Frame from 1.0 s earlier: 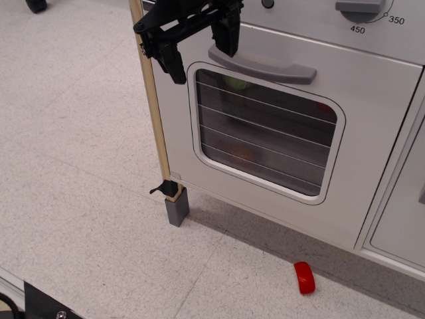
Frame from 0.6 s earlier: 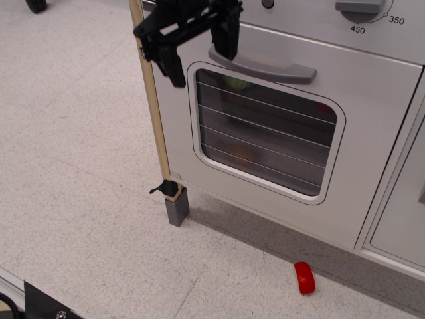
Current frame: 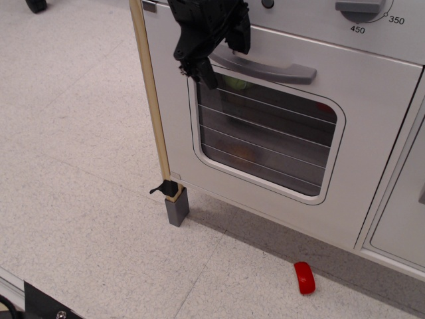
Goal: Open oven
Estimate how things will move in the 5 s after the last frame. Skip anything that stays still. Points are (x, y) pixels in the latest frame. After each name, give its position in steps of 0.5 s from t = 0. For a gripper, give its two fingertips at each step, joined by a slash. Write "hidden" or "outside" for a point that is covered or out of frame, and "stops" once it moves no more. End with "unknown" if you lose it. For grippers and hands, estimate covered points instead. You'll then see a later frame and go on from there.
white oven door with window and gray handle: (276, 125) (275, 128) (271, 142) (251, 160) (256, 152) (256, 152) (256, 152) (222, 174) (133, 185) (95, 183) (97, 185)
black two-finger gripper: (212, 88)/(243, 54) (219, 97)/(243, 58) (209, 118)/(235, 75) (179, 126)/(213, 88) (170, 64)/(201, 24) (239, 66)/(270, 28) (252, 128)/(286, 85) (191, 150)/(239, 107) (97, 132)/(147, 105) (65, 95)/(118, 73) (116, 104)/(161, 76)

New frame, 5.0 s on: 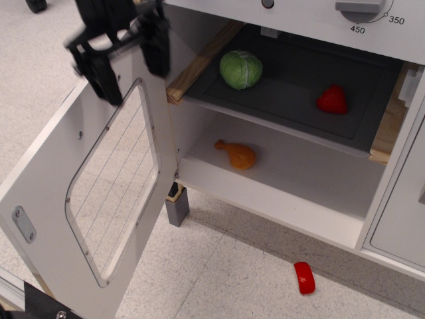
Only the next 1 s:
white oven door with window and gray handle: (97, 185) (94, 182) (81, 170)
black two-finger gripper: (116, 104)/(161, 76) (112, 147)/(151, 117) (90, 144)/(131, 114)

